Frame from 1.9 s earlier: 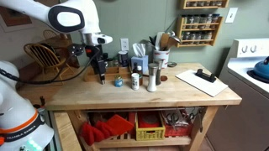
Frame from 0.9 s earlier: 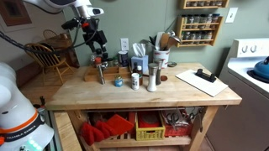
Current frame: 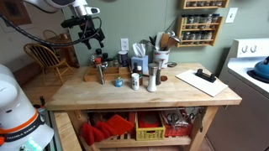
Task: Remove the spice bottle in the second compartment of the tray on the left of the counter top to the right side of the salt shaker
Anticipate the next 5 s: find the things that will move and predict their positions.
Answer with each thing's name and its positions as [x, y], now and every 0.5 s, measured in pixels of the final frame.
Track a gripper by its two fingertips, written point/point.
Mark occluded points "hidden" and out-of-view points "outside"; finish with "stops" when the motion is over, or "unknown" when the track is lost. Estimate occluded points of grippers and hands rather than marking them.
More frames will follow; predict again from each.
glass spice jar with metal lid: [106, 69] [106, 69] [106, 69] [106, 69] [106, 69] [106, 69] [105, 69] [105, 68] [104, 63] [107, 61] [109, 60]
gripper: [103, 47]/[91, 49] [101, 52]/[89, 54] [104, 56]/[93, 58] [108, 60]/[97, 61] [108, 63]/[97, 65] [110, 63]/[100, 65] [110, 66]/[102, 67] [109, 66]/[102, 66] [107, 61]/[100, 61] [110, 58]/[102, 57] [114, 58]/[106, 57]

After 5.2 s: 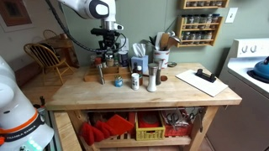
glass spice jar with metal lid: [110, 60] [122, 60] [135, 57] [148, 50] [156, 61] [164, 71] [169, 80] [168, 86] stops
gripper: [114, 58]/[106, 57] [124, 58]/[117, 57] [139, 53]/[131, 51] [153, 46]/[146, 44] [168, 57]/[161, 54] [172, 72]/[167, 67] [173, 80]/[169, 75] [172, 86]/[169, 81] [175, 85]/[170, 77] [181, 72]/[173, 65] [176, 47]/[163, 45]

